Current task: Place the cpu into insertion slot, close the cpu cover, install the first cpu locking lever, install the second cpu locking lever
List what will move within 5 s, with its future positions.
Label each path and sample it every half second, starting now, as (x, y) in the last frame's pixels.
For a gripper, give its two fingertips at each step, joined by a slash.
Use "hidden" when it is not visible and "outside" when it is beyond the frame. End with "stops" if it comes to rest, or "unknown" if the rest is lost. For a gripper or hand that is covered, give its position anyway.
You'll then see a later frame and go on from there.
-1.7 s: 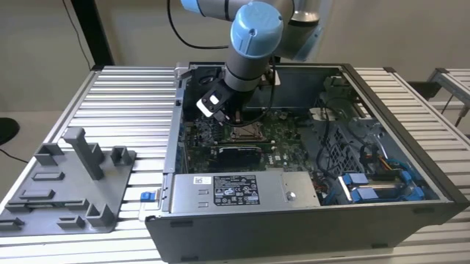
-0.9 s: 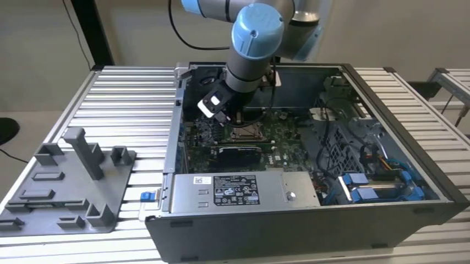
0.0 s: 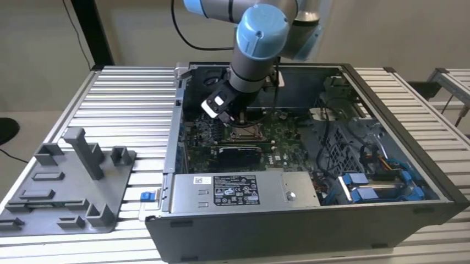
gripper: (231, 119)/(231, 119) (231, 120)/(231, 120) (232, 120)/(232, 120) (233, 120)/(233, 120) (234, 121)/(234, 121) (236, 121)/(236, 121) (237, 121)/(237, 121) stops

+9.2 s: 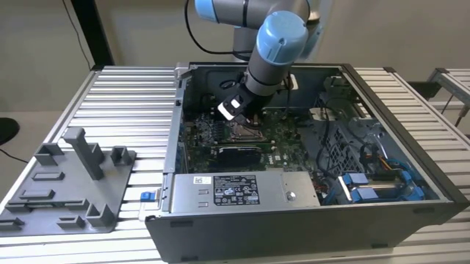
gripper: (243, 120)/(243, 120) (243, 115)/(243, 115) (244, 109)/(244, 109) (244, 109)/(244, 109) (245, 110)/(245, 110) (246, 112)/(246, 112) (246, 113)/(246, 113) (250, 116)/(250, 116) (255, 120)/(255, 120) (257, 124)/(257, 124) (257, 127)/(257, 127)

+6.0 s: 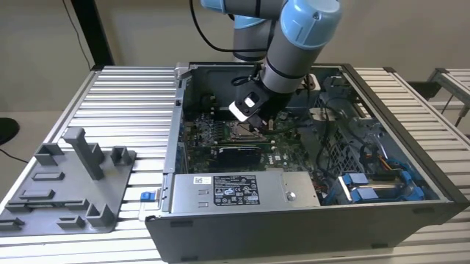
gripper: (253, 130)/(253, 130) (253, 131)/(253, 131) (253, 131)/(253, 131) (253, 131)/(253, 131) (252, 132)/(252, 132) (251, 133)/(251, 133) (250, 133)/(250, 133) (248, 133)/(248, 133) (244, 133)/(244, 133) (241, 132)/(241, 132) (239, 130)/(239, 130)

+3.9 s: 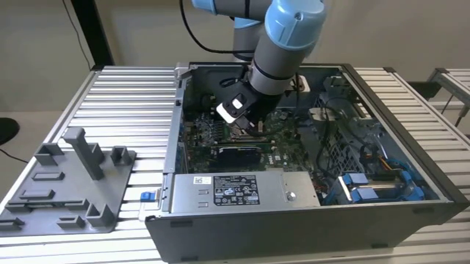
gripper: (245, 133)/(245, 133) (242, 132)/(242, 132) (240, 130)/(240, 130) (237, 128)/(237, 128) (232, 129)/(232, 129) (230, 131)/(230, 131) (229, 133)/(229, 133) (227, 134)/(227, 134) stops

